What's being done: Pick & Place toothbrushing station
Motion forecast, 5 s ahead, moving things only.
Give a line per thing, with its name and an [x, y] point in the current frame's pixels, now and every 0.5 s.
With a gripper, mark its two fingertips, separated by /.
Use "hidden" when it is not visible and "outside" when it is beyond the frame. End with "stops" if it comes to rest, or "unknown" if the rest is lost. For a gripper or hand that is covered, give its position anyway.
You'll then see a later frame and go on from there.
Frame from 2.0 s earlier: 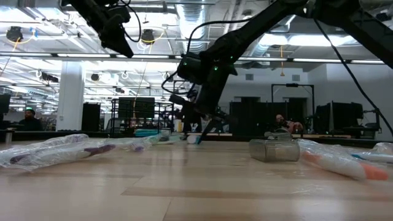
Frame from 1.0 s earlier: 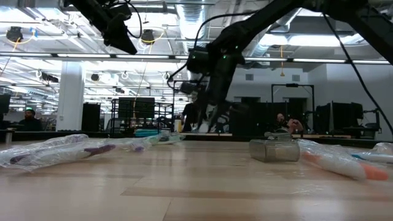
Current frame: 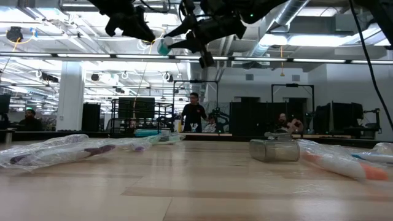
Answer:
teal mouthwash bottle: [165, 47] [166, 43] [166, 43] [164, 40] [163, 38] [164, 32] [159, 46] [152, 70] [154, 85] [156, 93] [156, 91]
robot's left gripper: [155, 38]/[153, 40] [164, 37]/[161, 39] [170, 42]/[166, 46] [170, 42]/[167, 45] [170, 42]/[168, 43] [174, 21]/[174, 19] [157, 41]/[159, 38] [154, 66]/[156, 64] [158, 87]/[160, 85] [159, 86]/[162, 84] [159, 87]/[163, 84]
robot's right gripper: [167, 39]/[169, 44] [169, 33]/[170, 38] [168, 28]/[169, 34] [168, 22]/[169, 28] [169, 13]/[170, 24] [183, 9]/[185, 32] [215, 1]/[217, 23] outside/[222, 19] outside/[222, 19] outside/[222, 15] outside/[221, 10]

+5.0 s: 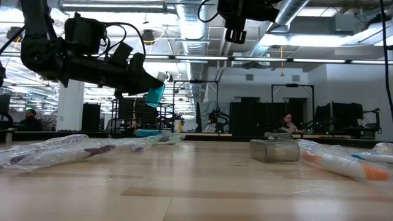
teal mouthwash bottle: [156, 91] [139, 115] [129, 129] stops
robot's left gripper: [159, 87]/[163, 84] [159, 88]/[164, 83] [161, 67]/[166, 59] outside outside [144, 51]/[142, 42] [135, 83]/[135, 75] [134, 116]/[136, 113] [133, 124]/[136, 122] [170, 49]/[172, 39] outside
robot's right gripper: outside/[221, 10] outside/[221, 7] outside/[218, 6] outside outside outside outside outside outside outside [268, 54]/[273, 66]

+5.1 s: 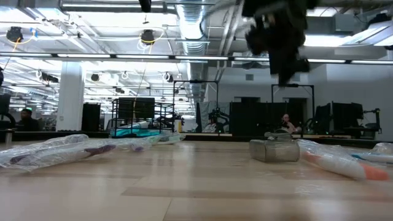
wrapped blue and white toothbrush: [350, 155] [350, 155] [350, 155] [350, 154] [349, 154] [337, 144] [267, 110] [224, 80] [187, 51] [175, 59] [164, 66]
robot's left gripper: outside outside outside outside outside outside outside [138, 32]/[141, 28] [122, 46]/[124, 42] stops
robot's right gripper: [277, 77]/[284, 88] [304, 121]/[315, 129] [292, 125]/[303, 132] [303, 140]/[315, 148] [306, 143]/[308, 145] [283, 129]/[283, 129] [232, 85]/[232, 85] [197, 27]/[197, 27] [195, 25]/[195, 25] [159, 34]/[159, 34] [165, 39]/[165, 39]

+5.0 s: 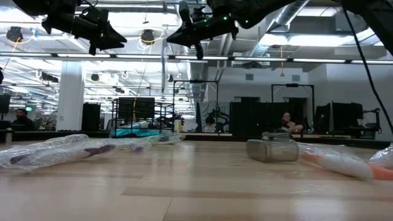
wrapped blue and white toothbrush: [164, 66] [161, 79] [161, 87] [162, 93] [160, 96] [160, 99] [161, 101] [161, 102] [158, 101] stops
robot's left gripper: [124, 45]/[126, 41] [124, 45]/[126, 41] [124, 45]/[126, 41] [124, 45]/[126, 41] [124, 45]/[126, 41] [124, 45]/[126, 41] [124, 45]/[127, 41] [124, 45]/[126, 41] [124, 46]/[126, 42] [148, 32]/[147, 24] [165, 40]/[164, 32]
robot's right gripper: [165, 39]/[165, 39] [162, 51]/[162, 51] [163, 58]/[163, 58] [165, 63]/[165, 63] [160, 62]/[160, 62] [160, 68]/[160, 68] [162, 76]/[162, 76] [163, 64]/[165, 72] [163, 51]/[165, 72] [189, 4]/[191, 28] [262, 81]/[284, 91]

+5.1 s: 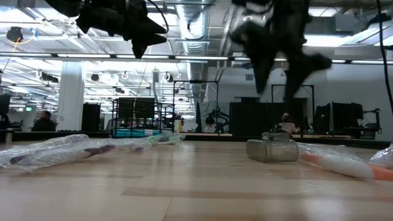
wrapped pale blue toothbrush: [319, 150] [319, 150] [320, 151] [321, 151] [323, 152] [325, 152] [330, 150] [300, 131] [248, 107] [206, 88] [170, 72]
wrapped orange and white toothbrush: [341, 165] [341, 165] [342, 165] [339, 164] [332, 162] [325, 161] stops
robot's left gripper: [166, 39]/[164, 32] [151, 21]/[151, 17] [149, 27]/[149, 22] [148, 37]/[147, 32] [147, 37]/[147, 33] [147, 37]/[147, 32] [147, 39]/[146, 34] [146, 40]/[146, 35] [145, 42]/[145, 38] [139, 46]/[140, 42] [139, 45]/[140, 41]
robot's right gripper: [265, 95]/[289, 102] [258, 128]/[285, 134] [268, 125]/[294, 131] [277, 139]/[291, 142] [270, 137]/[286, 141] [281, 140]/[300, 142] [285, 144]/[296, 145] [286, 139]/[286, 139] [223, 62]/[223, 62] [198, 59]/[198, 59] [177, 56]/[177, 56]

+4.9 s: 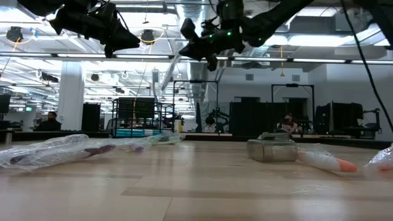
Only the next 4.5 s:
wrapped pale blue toothbrush: [170, 72] [170, 75] [168, 79] [162, 84] [158, 87] [158, 95] [160, 101] [163, 90] [164, 85] [163, 97]
robot's right gripper: [178, 53]/[178, 53] [176, 59]/[176, 59] [170, 56]/[170, 56] [161, 62]/[161, 62] [156, 62]/[156, 62] [155, 68]/[155, 68] [158, 74]/[159, 76] [157, 52]/[162, 61] [161, 42]/[166, 51] [154, 69]/[158, 78]

